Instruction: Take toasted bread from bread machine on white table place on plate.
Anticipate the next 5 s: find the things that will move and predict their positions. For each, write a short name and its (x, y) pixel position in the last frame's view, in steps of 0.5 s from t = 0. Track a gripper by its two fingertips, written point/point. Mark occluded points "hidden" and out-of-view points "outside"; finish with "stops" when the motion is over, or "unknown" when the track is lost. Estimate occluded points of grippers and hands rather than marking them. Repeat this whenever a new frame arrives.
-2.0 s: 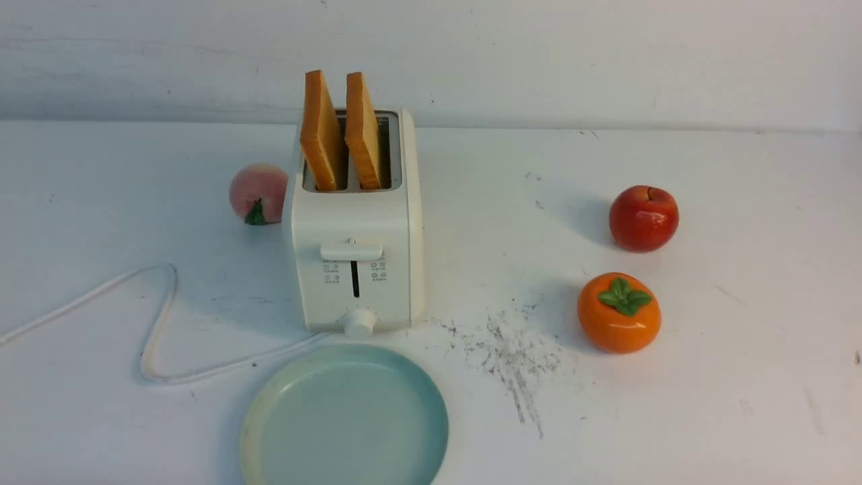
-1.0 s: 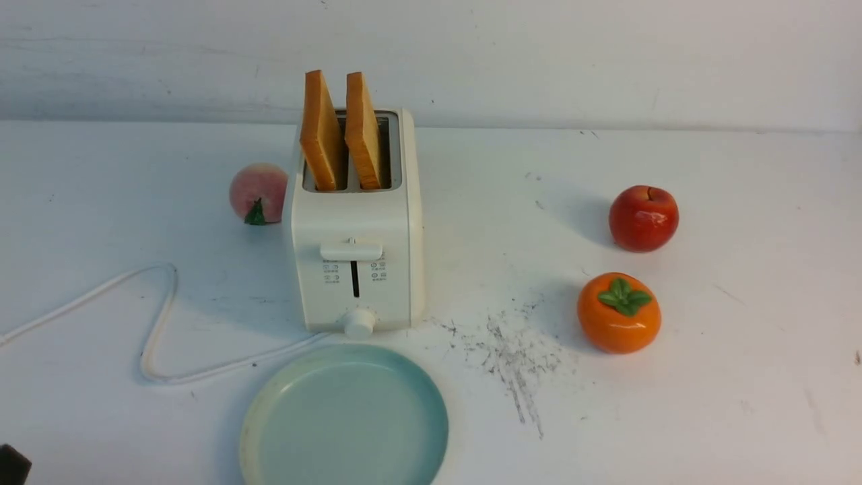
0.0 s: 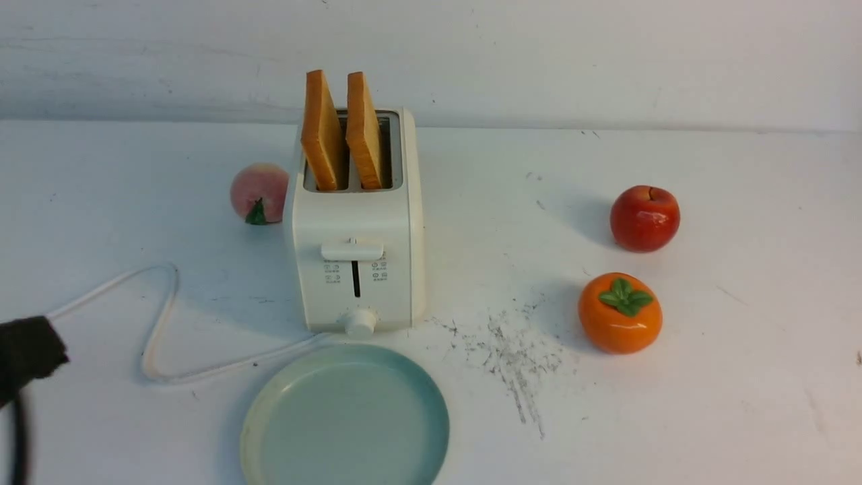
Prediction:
slice of toast: (323, 136) (323, 136) (323, 136) (321, 137) (287, 53) (292, 353) (352, 401) (352, 423) stops
slice of toast: (364, 136) (364, 136) (364, 136) (364, 136) (370, 135) (364, 136) (364, 136) (364, 136) (364, 136) (365, 136) (379, 118)
robot's left gripper: (38, 343)/(38, 343) (225, 184)/(225, 184) (276, 136)/(312, 125) (286, 137)/(316, 130) (237, 2)/(242, 1) (231, 338)/(236, 337) (302, 397)/(306, 396) (261, 428)/(298, 418) (141, 458)/(141, 458) outside outside
robot's right gripper: outside outside outside outside outside outside outside outside (757, 279)/(760, 279) (436, 199)/(454, 192) (320, 137)/(371, 114)

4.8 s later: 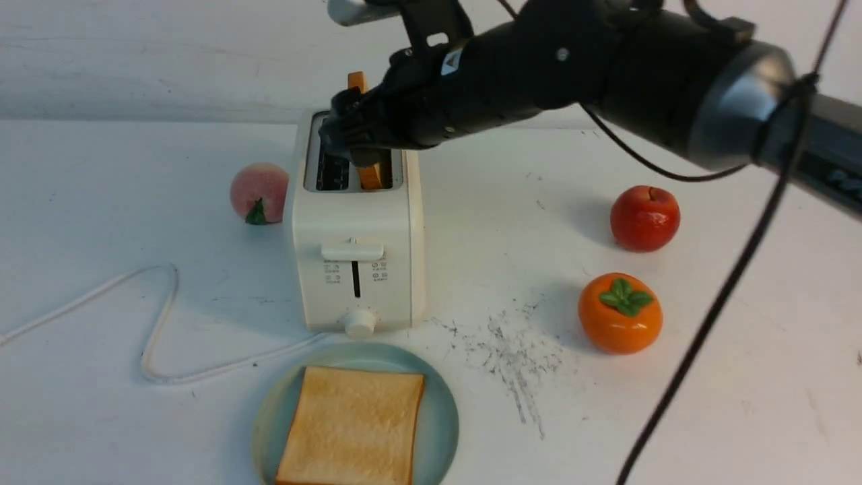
slice of toast: (352, 427) (352, 427) (352, 427) (352, 427) (326, 438) (308, 445) stops
slice of toast: (365, 136) (401, 91) (387, 181) (347, 354) (329, 403) (333, 413) (346, 415) stops
light blue plate: (354, 424) (354, 424) (354, 424) (354, 424) (328, 431) (310, 435) stops
robot's right gripper: (329, 140)/(382, 118) (372, 137)/(381, 132) (431, 88)/(443, 82) (380, 372)/(389, 365) (356, 384)/(365, 380) (365, 399)/(409, 370) (603, 151)/(635, 141) outside outside stops

